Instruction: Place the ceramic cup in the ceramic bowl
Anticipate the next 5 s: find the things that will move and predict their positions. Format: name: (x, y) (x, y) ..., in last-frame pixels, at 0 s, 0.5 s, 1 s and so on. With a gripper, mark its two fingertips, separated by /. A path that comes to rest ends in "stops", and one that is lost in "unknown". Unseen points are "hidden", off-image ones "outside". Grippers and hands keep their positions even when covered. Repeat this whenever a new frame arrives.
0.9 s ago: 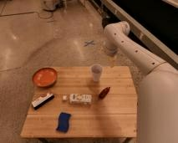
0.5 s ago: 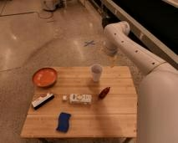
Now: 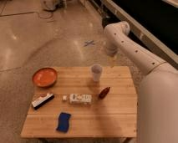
translucent white cup: (97, 73) (97, 73) (97, 73) (97, 73) (96, 73) (96, 73) (93, 74) (83, 71) (71, 69) (70, 69) (66, 69)
robot's right gripper: (111, 67)/(100, 54) (111, 67)/(100, 54) (111, 71)/(99, 59) (109, 81)/(97, 70) (105, 82)/(94, 70) (104, 81)/(97, 74) (98, 76)/(97, 75) (88, 73)/(87, 73) (76, 71)/(75, 71) (76, 71)/(75, 71) (74, 71)/(73, 71)

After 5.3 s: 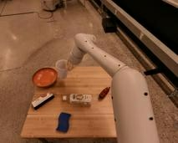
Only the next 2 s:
translucent white cup: (62, 69) (55, 70) (52, 71) (49, 72) (47, 73)
robot's right gripper: (68, 70)/(67, 70) (60, 70)/(59, 70) (57, 69)/(53, 67) (59, 74)/(46, 68) (58, 76)/(42, 69)

